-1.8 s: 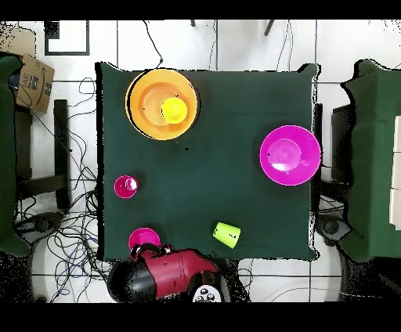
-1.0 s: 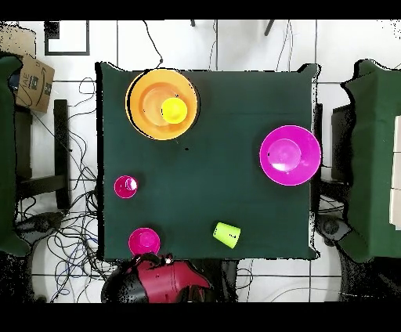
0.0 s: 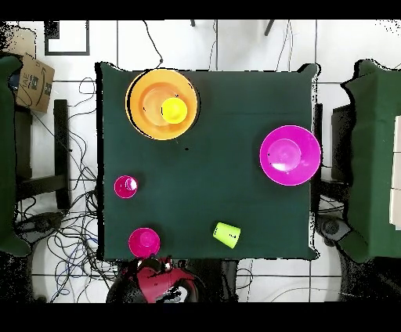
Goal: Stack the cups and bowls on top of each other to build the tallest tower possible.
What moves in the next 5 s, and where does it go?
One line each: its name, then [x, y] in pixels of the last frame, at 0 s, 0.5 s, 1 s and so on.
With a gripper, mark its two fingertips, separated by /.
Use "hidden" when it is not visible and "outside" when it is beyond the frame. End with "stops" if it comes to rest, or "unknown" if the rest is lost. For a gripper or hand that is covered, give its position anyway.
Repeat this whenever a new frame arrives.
gripper: [155, 253]/[167, 254] [157, 260]/[169, 261] [160, 264]/[171, 266] [159, 264]/[170, 265] [159, 261]/[170, 263] [158, 259]/[169, 262] [152, 254]/[163, 257] [151, 253]/[162, 257] [150, 251]/[161, 255] [145, 249]/[156, 253] [144, 249]/[155, 253]

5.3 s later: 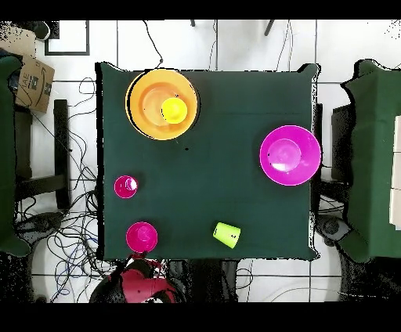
wide pink cup: [142, 237] [142, 237] [142, 237] [142, 237] [142, 237] [146, 240] [153, 246] [153, 245] [149, 244] [143, 240] [142, 238]
gripper: [148, 251]/[159, 255] [153, 252]/[164, 256] [153, 252]/[164, 256] [151, 248]/[162, 252] [149, 241]/[160, 245] [152, 240]/[162, 244] [157, 244]/[167, 249] [157, 244]/[167, 248] [156, 241]/[166, 245] [153, 235]/[163, 239] [150, 231]/[156, 233]

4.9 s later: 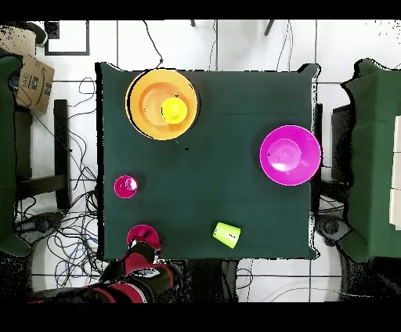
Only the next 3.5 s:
wide pink cup: [143, 240] [137, 233] [136, 230] [134, 224] [137, 224] [141, 210] [148, 190] [159, 172]
gripper: [150, 230]/[160, 234] [150, 231]/[153, 232] [149, 230]/[152, 231] [149, 225]/[149, 225] [152, 228]/[152, 228] [158, 213]/[158, 213] [166, 193]/[166, 193] [177, 175]/[177, 175]

